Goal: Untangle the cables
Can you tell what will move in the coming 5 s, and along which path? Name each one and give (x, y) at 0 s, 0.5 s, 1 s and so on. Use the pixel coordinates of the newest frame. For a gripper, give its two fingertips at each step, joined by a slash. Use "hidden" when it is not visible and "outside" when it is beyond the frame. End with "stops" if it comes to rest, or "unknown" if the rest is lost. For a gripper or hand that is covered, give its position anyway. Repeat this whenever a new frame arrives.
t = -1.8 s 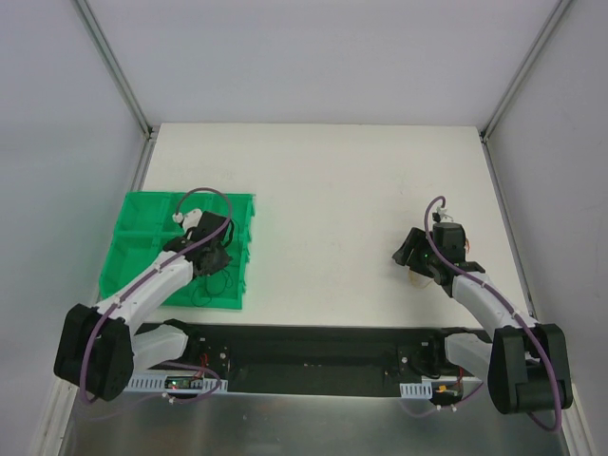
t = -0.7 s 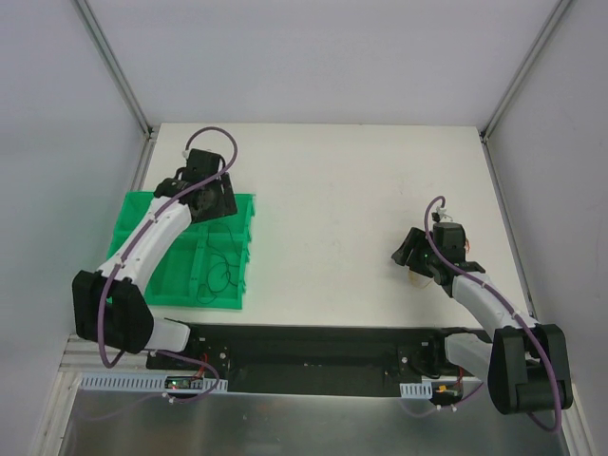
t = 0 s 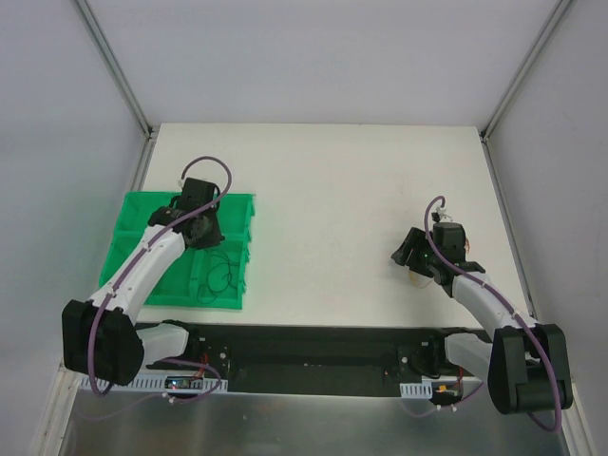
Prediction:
yellow cable: (422, 273) (422, 273) (422, 273) (422, 273) (422, 273) (416, 271) (402, 266) (384, 256) (364, 240) (353, 242) (352, 240)
robot's left gripper: (215, 243)/(215, 243) (217, 262)/(226, 260) (192, 247)/(221, 239) (222, 263)/(223, 263) (218, 266)/(237, 259) (227, 207)/(252, 204) (288, 204)/(310, 209) (288, 203)/(308, 211) (320, 223)/(330, 236) (334, 245)/(343, 255) (336, 249)/(337, 250)
robot's right gripper: (393, 256)/(410, 263) (393, 256)/(409, 263) (393, 256)/(409, 263) (393, 256)/(409, 263) (393, 256)/(409, 263) (397, 254)/(415, 262) (414, 255)/(421, 258) (368, 249)/(368, 249) (352, 227)/(352, 227) (338, 234)/(338, 234) (340, 235)/(344, 238)

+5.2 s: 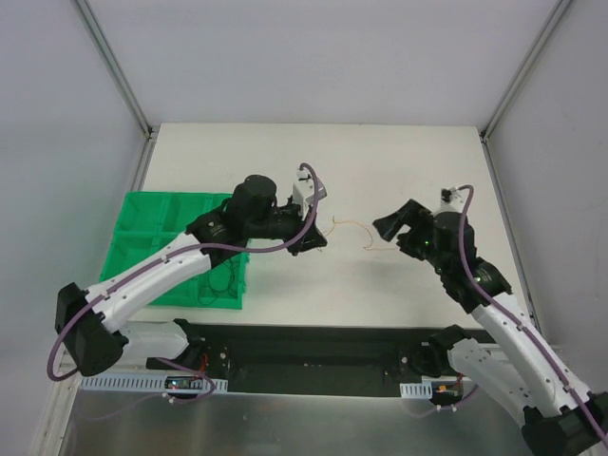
yellow cable: (357, 237) (338, 239) (299, 244) (198, 249) (237, 214) (253, 184) (251, 124) (212, 156) (213, 139) (212, 177) (225, 176)
robot's left gripper: (327, 241)/(328, 242) (320, 236)/(320, 237) (239, 245)/(239, 246) (199, 216)/(200, 216) (253, 175)/(254, 175) (254, 95)/(255, 96) (207, 27)/(208, 28) (203, 75)/(204, 75) (185, 54)/(186, 55) (184, 82)/(186, 83) (185, 37)/(186, 37)
robot's right gripper: (376, 222)/(399, 235) (410, 250)/(430, 270) (430, 242)/(435, 249) (440, 234)/(447, 245) (408, 226)/(422, 235) (395, 236)/(409, 243) (392, 235)/(405, 242) (391, 233)/(404, 240) stops

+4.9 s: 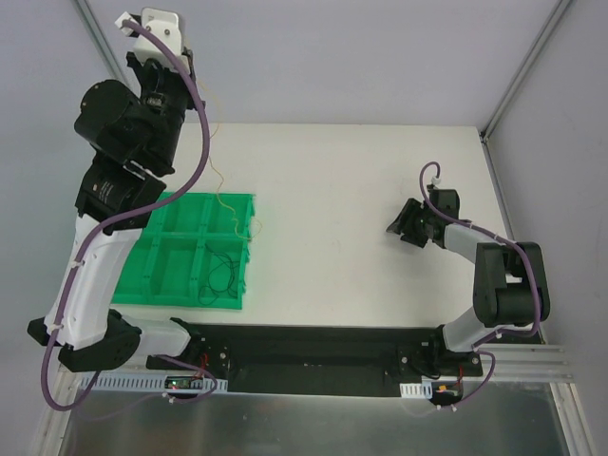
yellow cable: (226, 178) (216, 166) (228, 164) (211, 181) (216, 197) (228, 205) (230, 212) stops
robot's left gripper: (187, 48)/(188, 48) (187, 43)/(188, 43) (208, 78)/(209, 78) (172, 64)/(174, 64) (205, 104)/(206, 104) (216, 155)/(217, 155) (230, 203)/(231, 203) (225, 214)/(240, 210) (266, 165)/(285, 162) (305, 207)/(322, 213) (307, 208)/(320, 214)
robot's right gripper: (388, 229)/(401, 237) (388, 229)/(401, 237) (388, 229)/(401, 237) (387, 228)/(400, 236) (387, 228)/(400, 236) (387, 228)/(399, 235) (386, 227)/(398, 235) (386, 227)/(398, 235) (383, 230)/(396, 237) (427, 230)/(446, 243) (416, 248)/(430, 257)

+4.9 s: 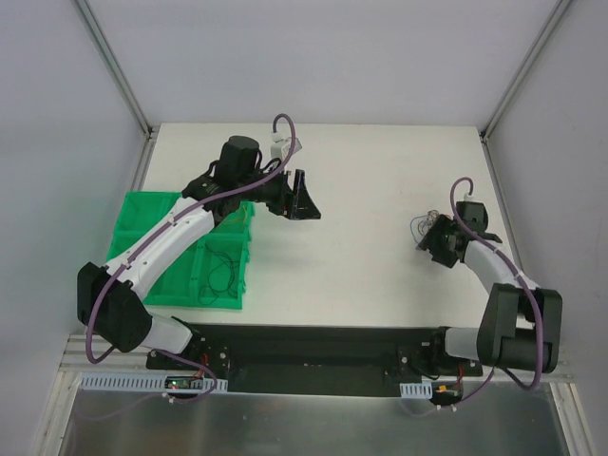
blue cable: (423, 231) (421, 230) (428, 222) (438, 210) (439, 214) (434, 228) (389, 239) (364, 260) (369, 290) (378, 304) (378, 304)
tangle of red, black and white cables: (434, 225) (433, 226) (434, 227) (428, 229) (427, 249) (433, 283) (404, 276) (384, 265) stops
robot's left gripper: (307, 207)/(321, 214) (307, 208)/(320, 214) (307, 208)/(320, 214) (307, 208)/(320, 214) (306, 208)/(323, 216) (305, 209)/(323, 217) (316, 210)/(328, 229) (349, 215)/(359, 231) (355, 220)/(355, 220) (347, 218)/(360, 228) (361, 283)/(371, 288)
robot's right gripper: (418, 247)/(432, 257) (422, 241)/(430, 246) (432, 228)/(432, 228) (487, 174)/(487, 174) (571, 89)/(571, 89) (464, 154)/(464, 154) (405, 161)/(405, 161) (357, 211)/(357, 211) (368, 220)/(389, 222) (384, 247)/(405, 257) (392, 262)/(408, 276)

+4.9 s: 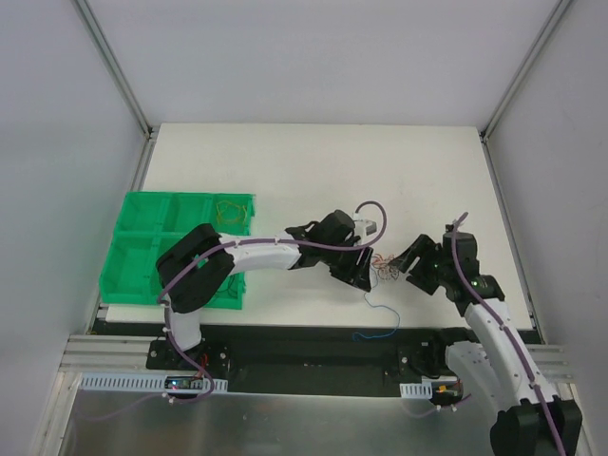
blue cable: (378, 304) (378, 305) (378, 306) (364, 262) (325, 214) (253, 195) (204, 192) (184, 194) hidden hidden (178, 219)
tangle of red, black and white cables: (383, 266) (382, 267) (382, 268) (385, 252) (394, 238) (391, 235) (385, 233) stops
robot's left gripper: (359, 282)/(370, 287) (370, 287)/(381, 291) (369, 290)/(370, 290) (364, 268)/(364, 268) (301, 177)/(302, 177) (246, 167)/(247, 167) (173, 165)/(174, 165) (170, 155)/(171, 155) (190, 208)/(190, 208) (204, 216)/(205, 215) (192, 209)/(193, 208)
robot's right gripper: (390, 263)/(407, 277) (390, 263)/(406, 278) (379, 269)/(393, 282) (383, 258)/(388, 262) (414, 236)/(417, 238) (388, 238)/(399, 244) (383, 238)/(394, 244) (382, 236)/(392, 242) stops

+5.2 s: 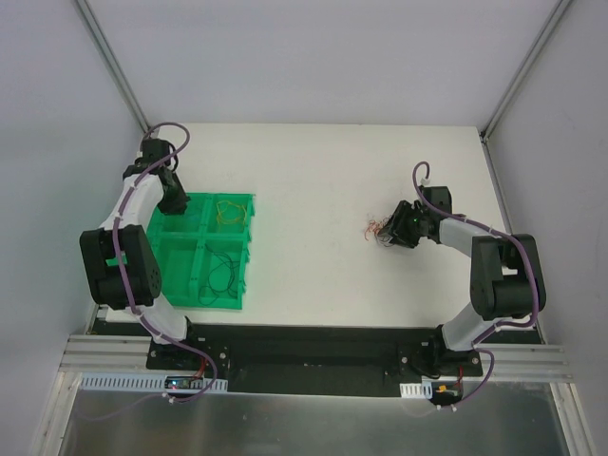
tangle of red, black and white cables: (381, 232) (381, 232) (371, 238) (344, 252) (344, 257) (345, 257) (346, 258) (351, 262) (353, 264) (355, 261) (365, 243)
robot's left gripper: (182, 212)/(183, 211) (172, 203)/(191, 196) (301, 192)/(312, 194) (321, 236)/(332, 238) (328, 248)/(337, 251) (324, 241)/(336, 245) (333, 243)/(340, 245) (340, 250)/(344, 252) (342, 260)/(343, 261) (344, 255)/(344, 255) (335, 156)/(335, 157)
robot's right gripper: (380, 234)/(390, 240) (380, 234)/(390, 240) (376, 247)/(376, 247) (347, 251)/(354, 251) (356, 263)/(356, 263) (359, 262)/(359, 262) (358, 263)/(358, 263) (358, 263)/(358, 263) (361, 261)/(365, 261) (358, 265)/(367, 266) (380, 242)/(390, 245)

